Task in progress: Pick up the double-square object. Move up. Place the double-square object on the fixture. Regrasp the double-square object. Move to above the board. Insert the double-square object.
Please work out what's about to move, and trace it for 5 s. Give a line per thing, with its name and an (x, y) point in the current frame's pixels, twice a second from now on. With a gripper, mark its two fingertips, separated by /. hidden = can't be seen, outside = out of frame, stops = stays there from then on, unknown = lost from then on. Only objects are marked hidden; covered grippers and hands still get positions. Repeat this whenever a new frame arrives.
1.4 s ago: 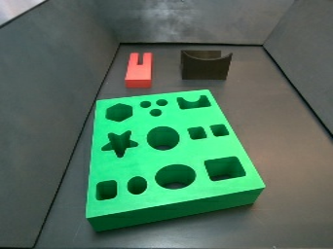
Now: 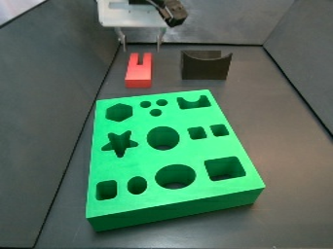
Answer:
red double-square block: (139, 70) (139, 70) (139, 70) (139, 70) (140, 68) (139, 53) (138, 35) (136, 11) (142, 5) (158, 7) (173, 9)
gripper: (157, 51)/(129, 51) (156, 64)/(129, 64) (149, 65)/(137, 65) (148, 64)/(136, 64) (150, 62)/(137, 62) (149, 48)/(136, 48) (149, 30)/(135, 30) (147, 8)/(133, 8) (155, 1)/(139, 2) (170, 5)/(154, 5) (184, 6)/(167, 7)

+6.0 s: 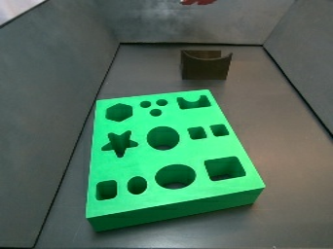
red double-square block: (204, 0) (213, 0) (210, 27) (208, 47) (208, 54) stops
gripper: (206, 3)/(191, 3) (215, 9)/(200, 9) (212, 39)/(198, 39) (211, 62)/(198, 62) (217, 63)/(193, 63) (223, 49)/(193, 48) (228, 26)/(195, 26) (241, 2)/outside outside outside outside

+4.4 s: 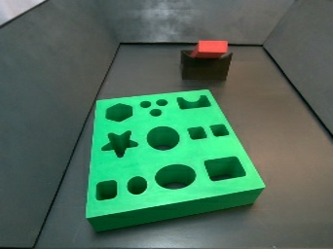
red double-square block: (207, 55) (207, 55) (207, 55) (207, 55) (207, 55) (207, 55) (207, 55) (206, 55) (209, 36) (214, 11) (217, 1)
gripper: outside outside outside outside outside (236, 4)/(198, 1) (230, 32)/(195, 31) (220, 50)/(201, 50) (221, 35)/(205, 35) (226, 9)/(209, 9) outside

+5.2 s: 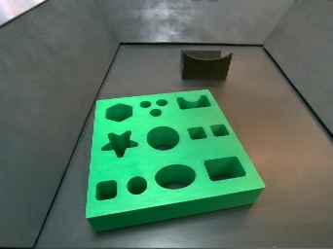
red double-square block: (217, 0) hidden hidden hidden (156, 0) (157, 0) (168, 5) (189, 19) (210, 32) (223, 47) (225, 63)
gripper: outside outside outside outside outside outside outside outside (228, 1)/(198, 1) (245, 20)/(218, 24) (238, 45)/(211, 48)

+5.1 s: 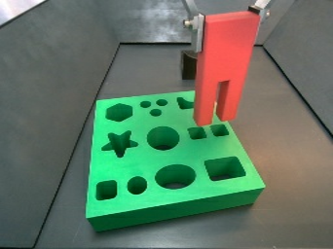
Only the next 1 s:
red double-square block: (225, 67) (223, 83) (214, 87)
gripper: (237, 46)/(210, 49) (235, 62)/(210, 65) (226, 69)/(201, 72)

